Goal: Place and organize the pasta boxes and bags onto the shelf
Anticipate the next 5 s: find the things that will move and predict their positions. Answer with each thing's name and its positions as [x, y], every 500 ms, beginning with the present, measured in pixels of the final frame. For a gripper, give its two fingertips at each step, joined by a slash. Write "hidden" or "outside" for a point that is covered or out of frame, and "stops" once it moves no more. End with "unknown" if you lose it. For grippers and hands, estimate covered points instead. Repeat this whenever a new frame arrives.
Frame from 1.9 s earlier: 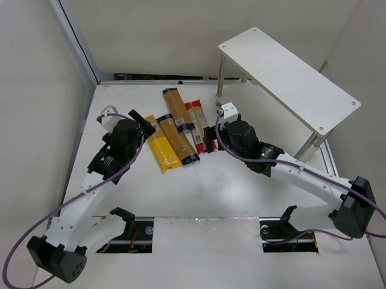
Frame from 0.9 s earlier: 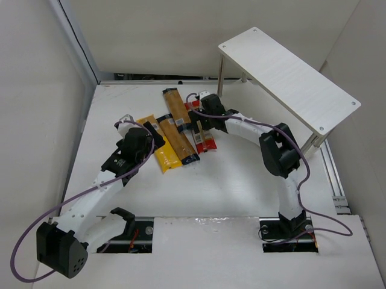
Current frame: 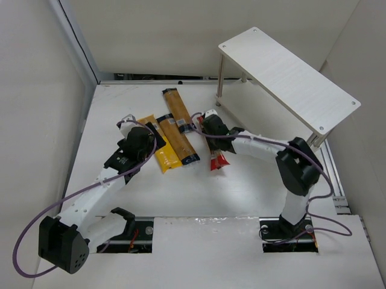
red spaghetti bag: [212, 143] [243, 137] [266, 135] [281, 140] stops
spaghetti bag with navy ends: [179, 110] [179, 110] [179, 110] [179, 110] [179, 110] [179, 110] [180, 110] [180, 109] [183, 118] [208, 122] [243, 121]
robot's left gripper: [142, 149]/[161, 138] [143, 149]/[162, 138] [144, 149]/[163, 139] [149, 141]/[168, 131] [160, 124]/[179, 115] [168, 112]/[186, 104] [172, 113]/[189, 106] [176, 112]/[183, 109] [178, 114]/[182, 114] [204, 119]/[208, 121] [244, 121]/[248, 123]
robot's right gripper: [211, 143]/[215, 141] [235, 132]/[239, 133] [273, 129]/[277, 131] [276, 129]/[291, 136] [232, 146]/[251, 145] [215, 148]/[235, 140] [217, 153]/[237, 145] [223, 152]/[243, 145] [231, 149]/[252, 144] [246, 153]/[267, 149] [253, 155]/[274, 151]

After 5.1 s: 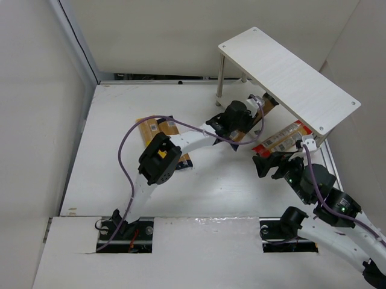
spaghetti bag with navy ends: [174, 143] [174, 143] [174, 143] [174, 143] [174, 143] [174, 142] [182, 131] [221, 110] [291, 98] [319, 94] [317, 95]
robot's left gripper: [249, 119]/[252, 122] [256, 110]/[259, 113] [259, 98]/[275, 110] [212, 114]/[231, 122] [146, 155]/[164, 141] [137, 162]/[154, 146] [137, 164]/[154, 148] [142, 162]/[159, 147] [147, 157]/[165, 143] [144, 152]/[162, 137] [142, 150]/[160, 138]
robot's right gripper: [254, 156]/[274, 151] [255, 155]/[276, 152] [255, 155]/[276, 152] [240, 161]/[261, 155] [183, 147]/[200, 137] [168, 145]/[183, 136] [178, 143]/[183, 140] [224, 69]/[231, 69] [325, 77]/[331, 83] [320, 81]/[333, 92] [282, 69]/[313, 71]

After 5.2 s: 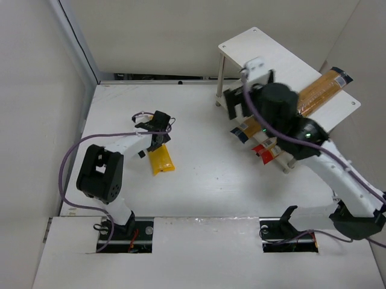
yellow spaghetti bag: [156, 145] [156, 145] [156, 143] [184, 94] [234, 46] [274, 57] [283, 47] [265, 73] [201, 152] [177, 182] [177, 182]
robot's left gripper: [143, 152]/[160, 142] [144, 146]/[162, 136] [152, 138]/[154, 137] [166, 119]/[170, 118] [240, 36]/[245, 40] [269, 55]/[272, 59] [279, 40]/[282, 44] [274, 33]/[291, 51] [270, 38]/[289, 55] [188, 63]/[214, 65] [166, 163]/[188, 162]
robot's right gripper: [229, 96]/[256, 84] [223, 152]/[241, 138] [228, 151]/[248, 138] [231, 168]/[248, 152] [226, 189]/[238, 172] [228, 187]/[242, 172] [229, 187]/[243, 172] [231, 185]/[246, 171] [231, 184]/[247, 171] [230, 187]/[246, 173] [230, 189]/[244, 174]

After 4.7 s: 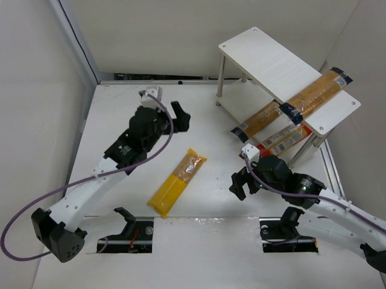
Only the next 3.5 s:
yellow spaghetti bag: [177, 182] [178, 183] [185, 185] [186, 180] [205, 120] [254, 76] [283, 79] [283, 79]
robot's left gripper: [168, 117]/[190, 116] [167, 178]/[188, 175] [178, 189]/[198, 193] [186, 185]/[191, 185] [202, 119]/[207, 119] [250, 70]/[254, 72] [267, 58]/[293, 72] [189, 74]/[221, 73]

